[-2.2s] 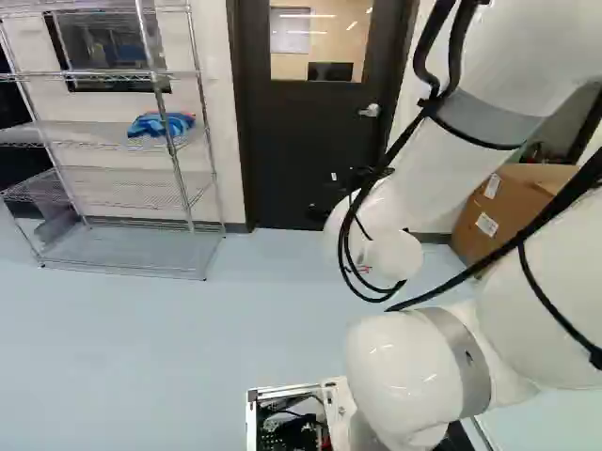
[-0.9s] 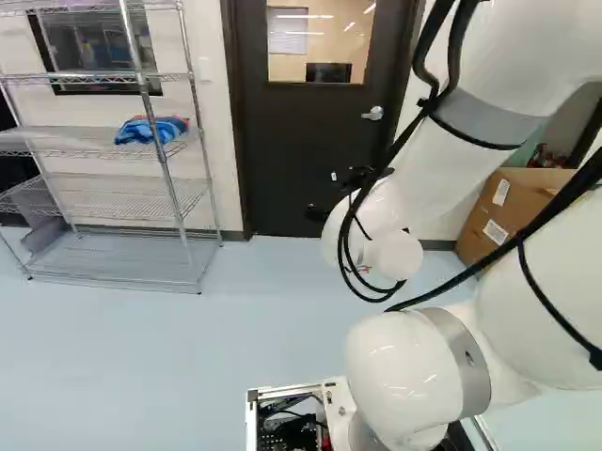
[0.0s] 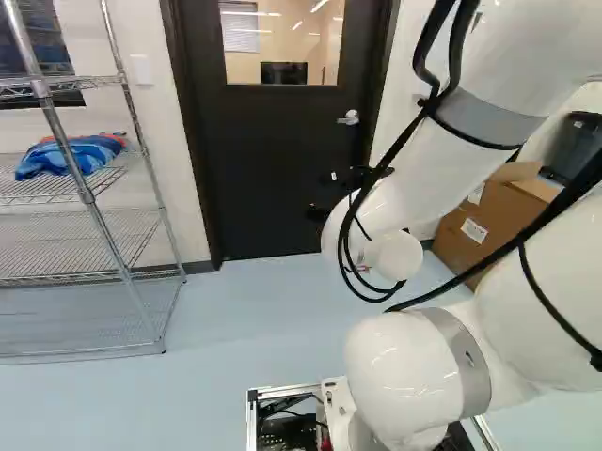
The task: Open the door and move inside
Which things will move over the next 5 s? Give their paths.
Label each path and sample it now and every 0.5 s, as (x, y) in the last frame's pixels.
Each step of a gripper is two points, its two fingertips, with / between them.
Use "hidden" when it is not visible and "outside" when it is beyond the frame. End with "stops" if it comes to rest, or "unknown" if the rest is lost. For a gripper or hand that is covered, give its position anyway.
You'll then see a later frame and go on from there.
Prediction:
black door with window: (278, 122) (259, 129) (245, 136) (232, 144) (225, 149) stops
robot's right gripper: (312, 204)/(352, 202) (312, 204)/(352, 202) (312, 204)/(352, 202) (312, 204)/(352, 202) (312, 204)/(352, 202) (312, 204)/(352, 202) (311, 201)/(351, 199) (312, 186)/(351, 185) (313, 171)/(352, 170) (312, 156)/(350, 156) (310, 142)/(348, 142)

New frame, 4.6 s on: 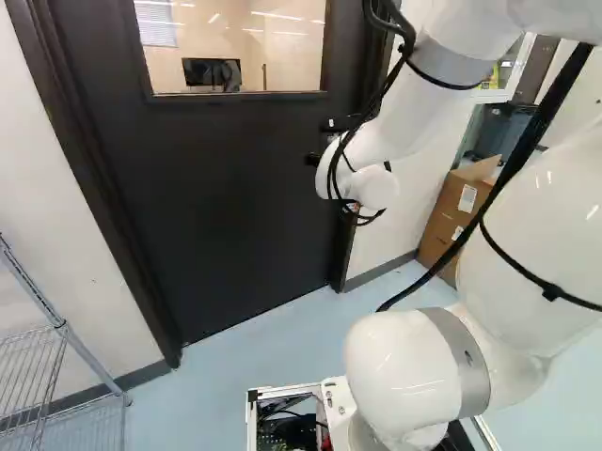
robot's right gripper: (312, 153)/(350, 153) (310, 139)/(347, 139) (307, 129)/(344, 125) (306, 121)/(342, 114) (306, 119)/(341, 112) (305, 128)/(339, 121) (304, 137)/(337, 131) (303, 147)/(336, 140) (303, 156)/(335, 150) (302, 165)/(334, 159) (302, 170)/(333, 164)

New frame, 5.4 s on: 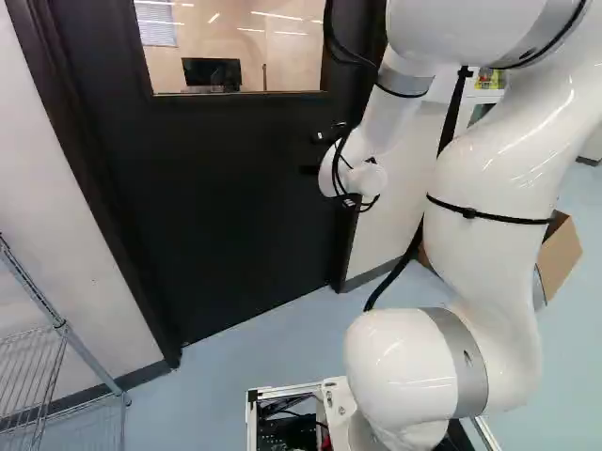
robot's right gripper: (303, 165)/(335, 158) (304, 157)/(337, 150) (305, 147)/(339, 141) (305, 137)/(340, 130) (306, 130)/(341, 124) (306, 129)/(340, 123) (305, 135)/(338, 128) (305, 144)/(337, 138) (305, 153)/(337, 147) (308, 160)/(338, 155) (305, 164)/(334, 158)

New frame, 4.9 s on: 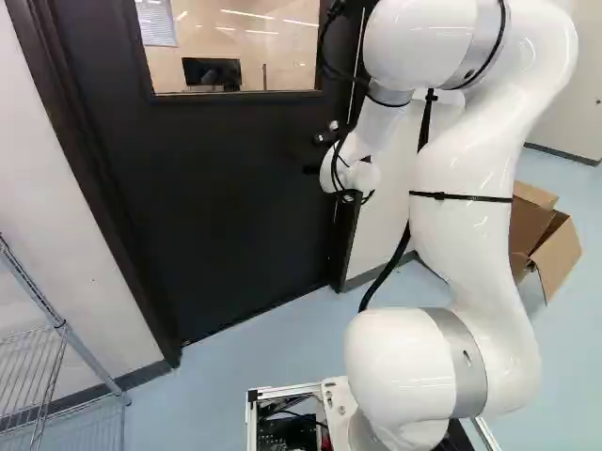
black door with window: (224, 150) (224, 150) (223, 149) (220, 148) (217, 146) (213, 144) (209, 143) stops
robot's right gripper: (306, 164)/(335, 158) (302, 164)/(330, 156) (298, 162)/(325, 154) (291, 159)/(317, 150) (285, 155)/(311, 147) (279, 152)/(304, 144) (272, 149)/(297, 143) (270, 148)/(296, 143) (272, 148)/(297, 144) (272, 151)/(299, 146) (272, 154)/(300, 150)

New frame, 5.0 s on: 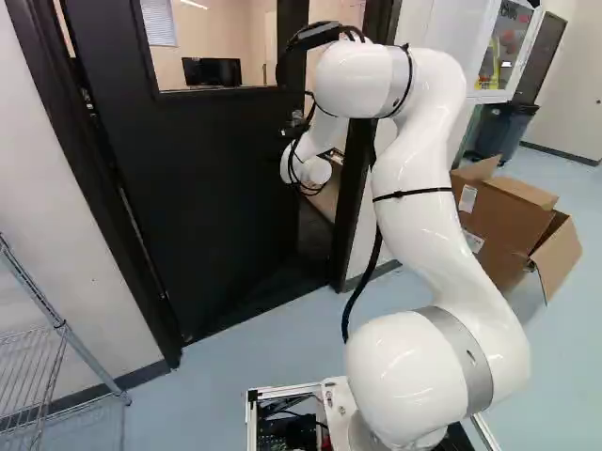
robot's right gripper: (272, 154)/(300, 150) (274, 158)/(303, 154) (278, 161)/(308, 158) (282, 166)/(314, 163) (289, 170)/(322, 167) (297, 174)/(332, 172) (308, 179)/(344, 179) (317, 185)/(356, 185) (322, 189)/(362, 190) stops

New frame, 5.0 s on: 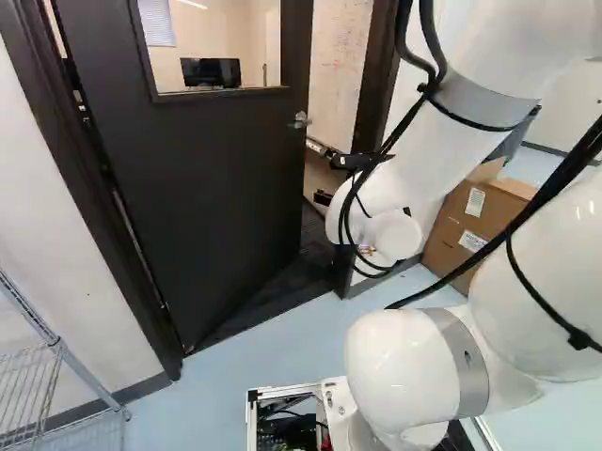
black door with window: (207, 145) (209, 149) (213, 154) (217, 161) (222, 167) (225, 172) stops

